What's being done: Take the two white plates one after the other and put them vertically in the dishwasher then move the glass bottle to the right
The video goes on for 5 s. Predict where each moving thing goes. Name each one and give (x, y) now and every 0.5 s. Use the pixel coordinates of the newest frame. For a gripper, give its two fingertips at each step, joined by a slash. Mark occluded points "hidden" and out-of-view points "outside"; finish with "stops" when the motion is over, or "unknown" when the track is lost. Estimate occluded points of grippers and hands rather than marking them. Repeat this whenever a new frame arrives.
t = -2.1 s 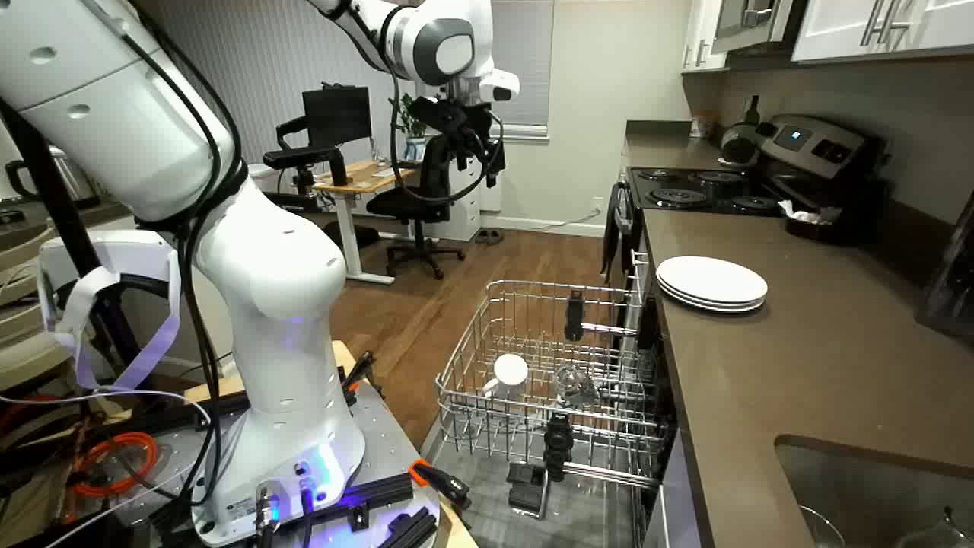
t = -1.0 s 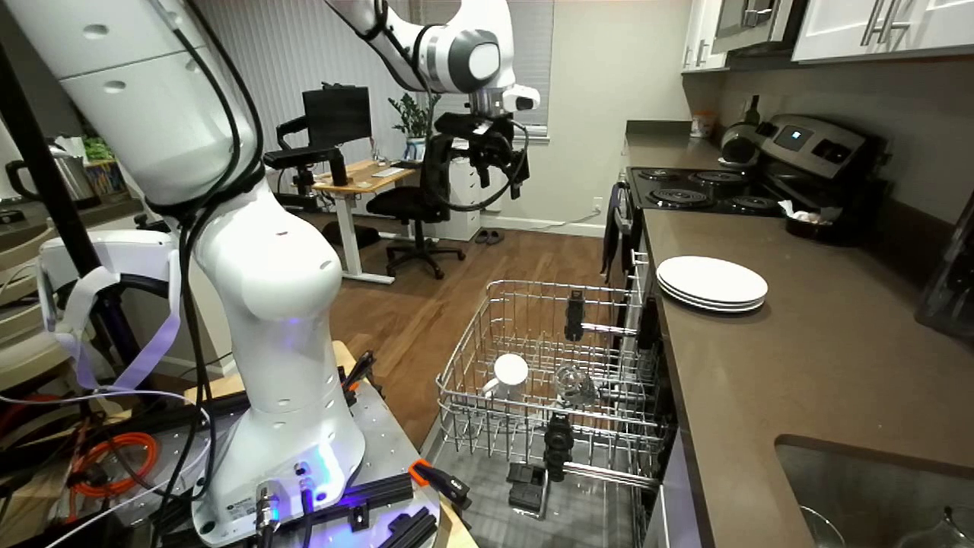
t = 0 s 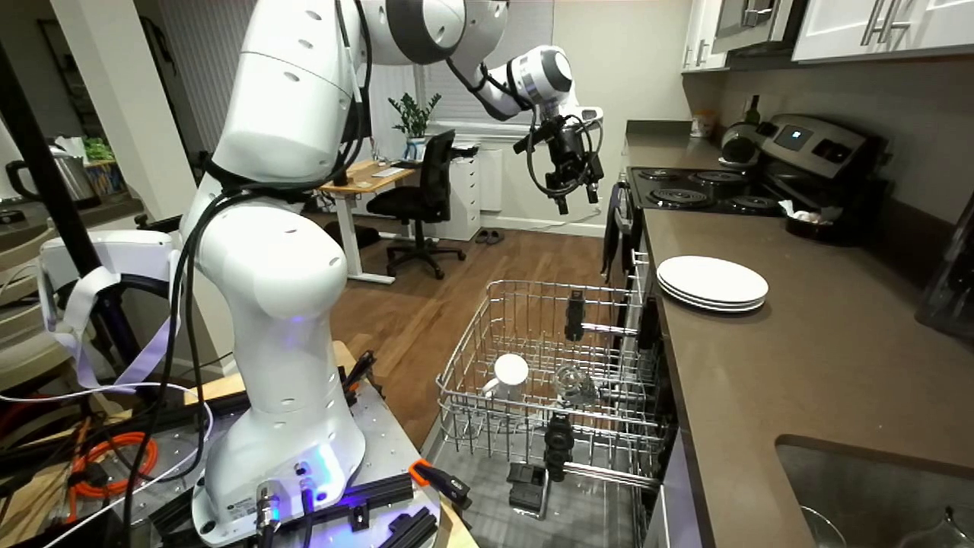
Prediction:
gripper: (594, 203)/(567, 214) (621, 217)/(594, 228) (626, 220)/(598, 230) (668, 228)/(640, 239) (679, 244)/(649, 257) (674, 253)/(647, 264) (658, 242)/(636, 251) (666, 247)/(653, 252) (675, 251)/(657, 258) (670, 257)/(658, 261) (669, 263)/(660, 266)

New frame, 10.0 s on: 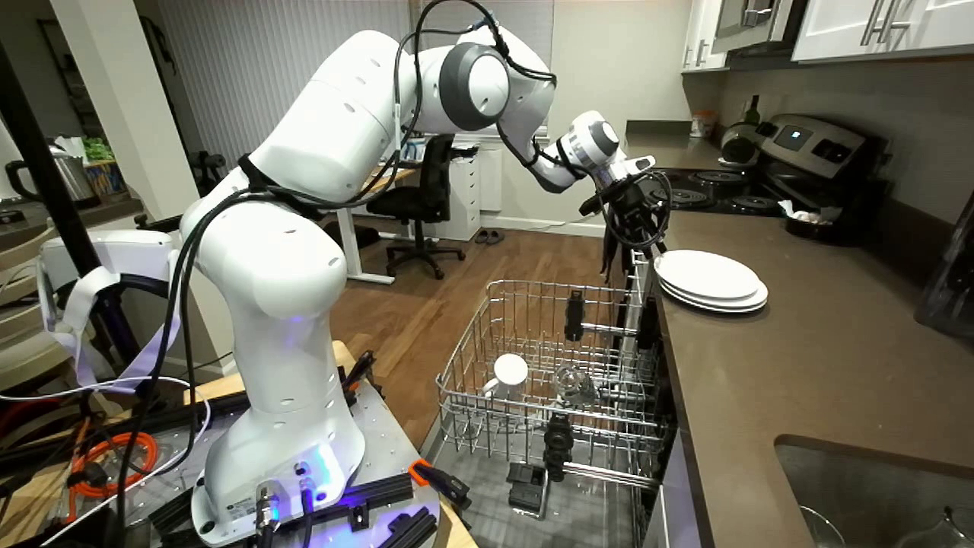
white plate: (706, 274) (706, 274) (706, 274) (706, 274) (711, 275) (709, 272) (694, 267) (674, 259) (636, 251) (597, 259) (556, 276)
gripper: (664, 252)/(652, 258) (670, 249)/(655, 256) (675, 249)/(660, 257) (675, 253)/(661, 261) (679, 256)/(672, 261) (676, 251)/(675, 252) (661, 246)/(660, 248) (648, 237)/(647, 239) (613, 229)/(612, 230) (565, 232)/(564, 233) (534, 247)/(532, 248)

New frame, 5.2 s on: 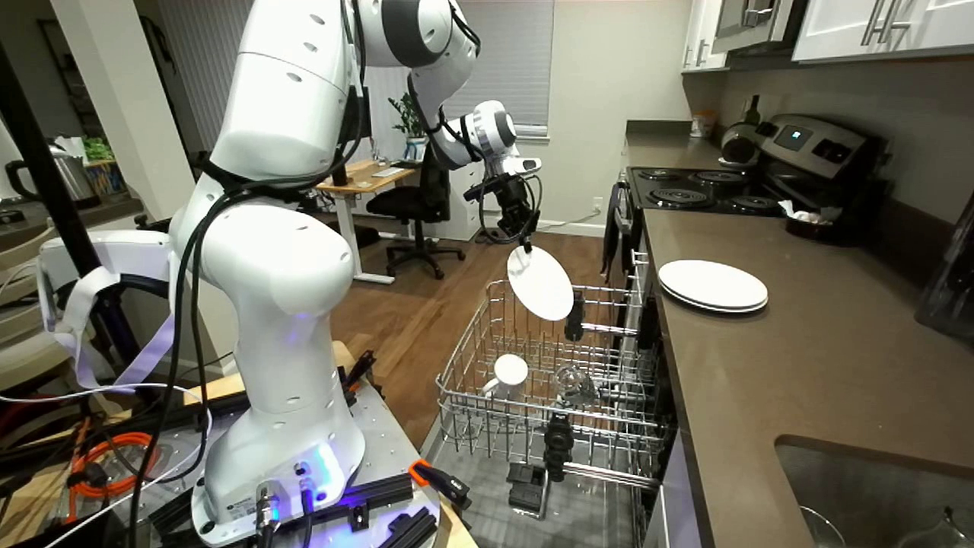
white plate: (540, 283) (525, 291) (517, 295) (509, 296) (501, 297) (499, 300) (498, 303) (498, 307) (499, 309) (500, 313) (502, 318)
gripper: (529, 252)/(528, 252) (516, 259)/(515, 259) (510, 263)/(509, 263) (504, 262)/(502, 261) (495, 263)/(493, 263) (496, 268)/(494, 268) (497, 271)/(496, 271) (497, 275)/(496, 275) (498, 277)/(497, 277) (500, 281)/(498, 281) (503, 286)/(502, 286)

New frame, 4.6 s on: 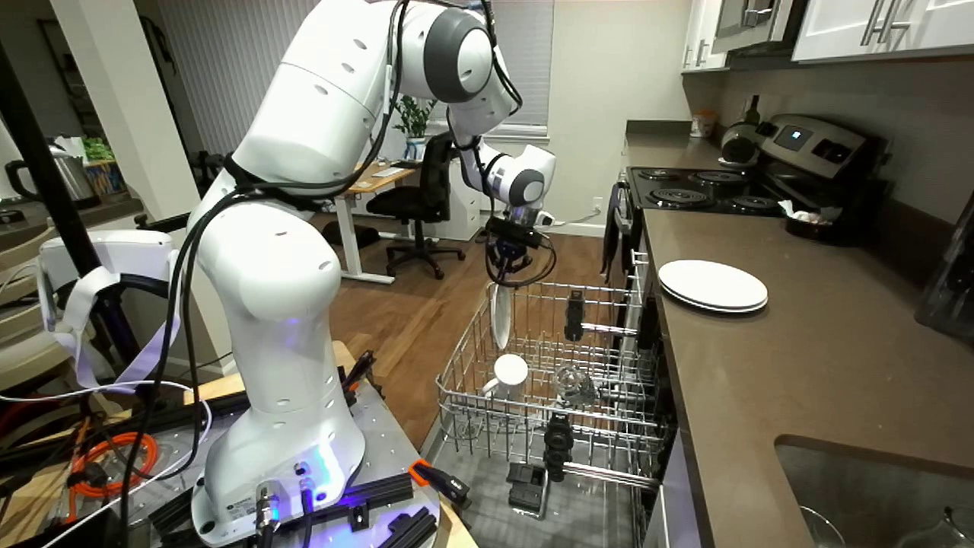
gripper: (500, 283)/(499, 282) (503, 288)/(502, 288) (504, 300)/(503, 299) (513, 298)/(498, 292) (542, 285)/(518, 280) (583, 251)/(558, 255) (611, 222)/(580, 237) (628, 221)/(601, 239) (645, 233)/(620, 249) (668, 243)/(645, 259) (683, 253)/(664, 266)

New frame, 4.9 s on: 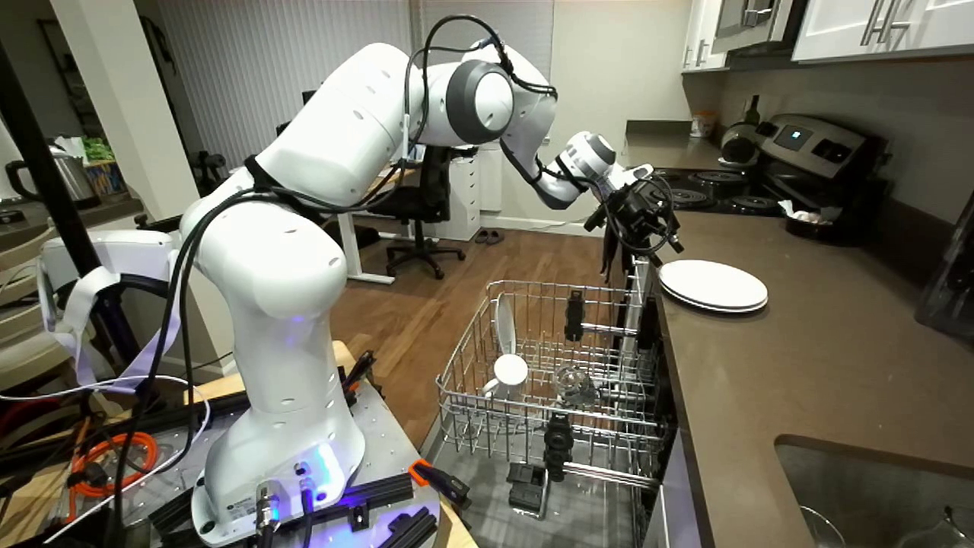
gripper: (681, 252)/(662, 265) (688, 261)/(677, 269) (685, 268)/(682, 270) (688, 265)/(682, 269) (689, 262)/(687, 264) (687, 262)/(686, 263) (681, 258)/(680, 259) (680, 254)/(678, 255) stops

